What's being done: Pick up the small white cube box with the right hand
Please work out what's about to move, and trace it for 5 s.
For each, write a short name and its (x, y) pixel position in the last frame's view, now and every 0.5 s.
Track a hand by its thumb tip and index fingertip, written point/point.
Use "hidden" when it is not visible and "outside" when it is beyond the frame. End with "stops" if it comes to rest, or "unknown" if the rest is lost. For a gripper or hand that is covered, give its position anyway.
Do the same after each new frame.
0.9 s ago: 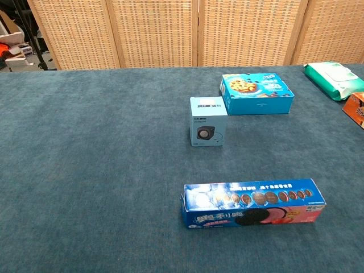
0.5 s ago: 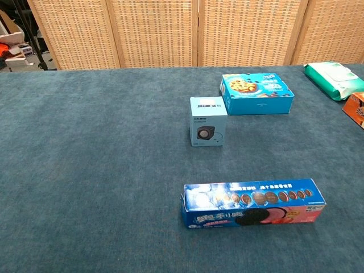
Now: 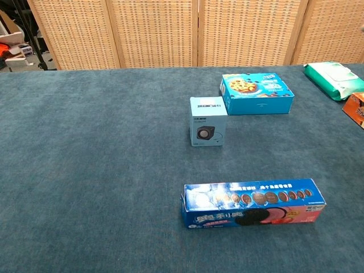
small pale blue-white speaker box: (208, 121) (208, 121) (208, 121) (204, 122) (208, 109) (227, 106) (242, 124) (260, 137) (264, 139) stops
five-fingered robot hand: outside (266, 115)/(242, 61) (230, 126)/(212, 82) (202, 131)/(191, 95) (207, 117)/(200, 80) (231, 111)/(230, 78) (246, 129)/(247, 97) (267, 132)/(259, 82) (285, 132)/(257, 74) (280, 151)/(243, 102) (256, 159)/(220, 112)

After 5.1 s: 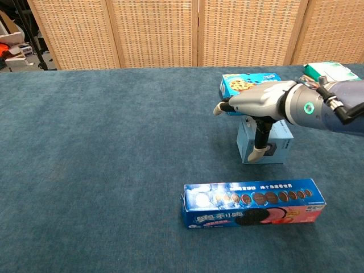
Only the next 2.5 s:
small pale blue-white speaker box: (264, 139) (267, 137) (265, 124) (255, 116) (259, 124) (262, 137)
five-fingered robot hand: (250, 160)/(216, 113) (254, 156)/(235, 128) (248, 142)/(239, 119) (240, 123)/(236, 101) (247, 126)/(244, 105) (253, 140)/(245, 117)

